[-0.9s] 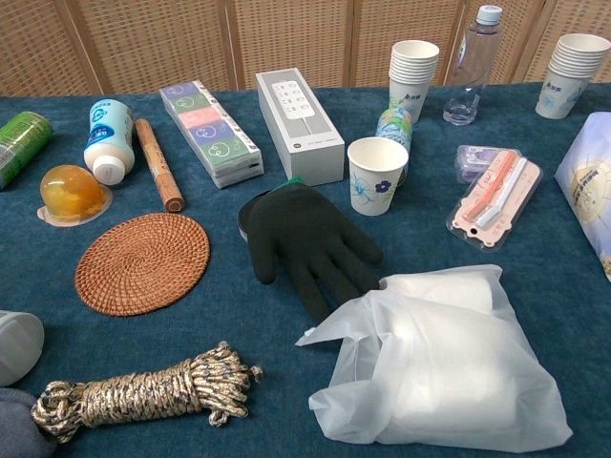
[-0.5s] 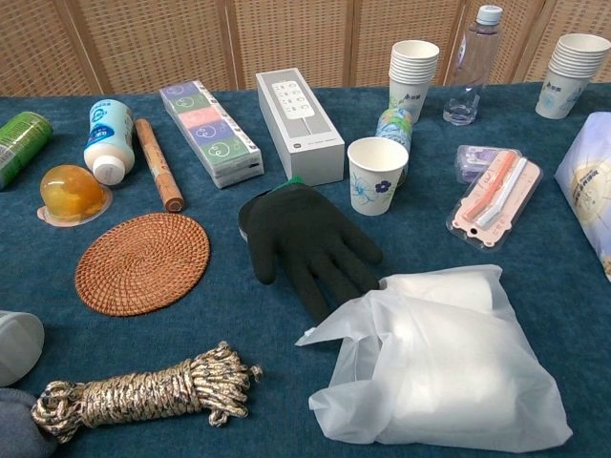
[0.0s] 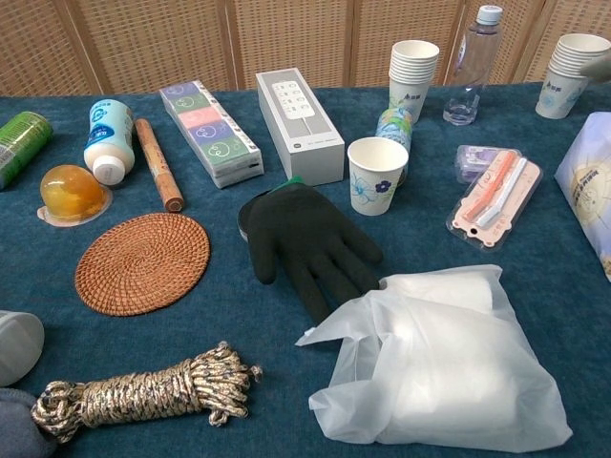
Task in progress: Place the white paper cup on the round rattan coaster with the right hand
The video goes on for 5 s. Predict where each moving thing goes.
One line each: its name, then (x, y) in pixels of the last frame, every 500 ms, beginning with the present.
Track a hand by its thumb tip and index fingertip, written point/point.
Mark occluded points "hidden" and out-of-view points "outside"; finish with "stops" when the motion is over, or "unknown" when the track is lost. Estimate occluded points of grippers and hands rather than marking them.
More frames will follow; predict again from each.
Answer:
white paper cup with flower print: (376, 175) (376, 175) (376, 175) (376, 175) (380, 175) (372, 163) (327, 126) (283, 132) (241, 140) (197, 175) (130, 198)
five-fingered robot hand: (609, 172)/(581, 72) (483, 200)/(448, 97) (421, 204)/(392, 114) (394, 196)/(373, 106) (380, 199)/(369, 138) (372, 188)/(361, 125) (327, 155)/(316, 84) (286, 158)/(274, 91) (246, 164)/(234, 99) (203, 200)/(190, 132) (138, 226)/(120, 153)

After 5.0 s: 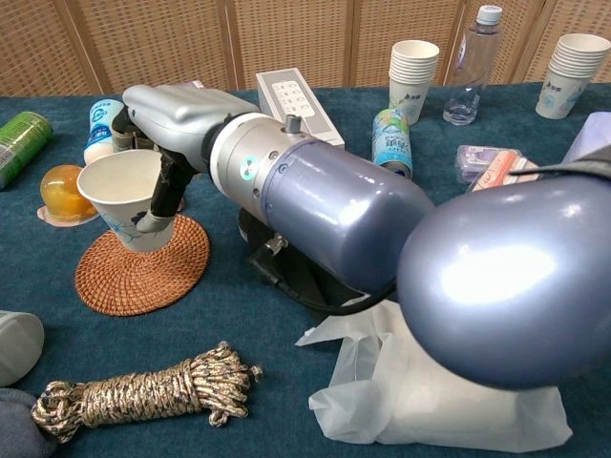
white paper cup with flower print: (130, 198) (117, 211) (118, 227) (105, 228) (116, 229) stops
five-fingered robot hand: (138, 226)/(120, 153) (123, 238)/(106, 168) (123, 252)/(108, 186) (108, 253)/(94, 186) (114, 251)/(87, 156) (130, 224)/(90, 114) (195, 154)/(152, 38) (313, 84)/(297, 0) (511, 32)/(506, 0) outside outside

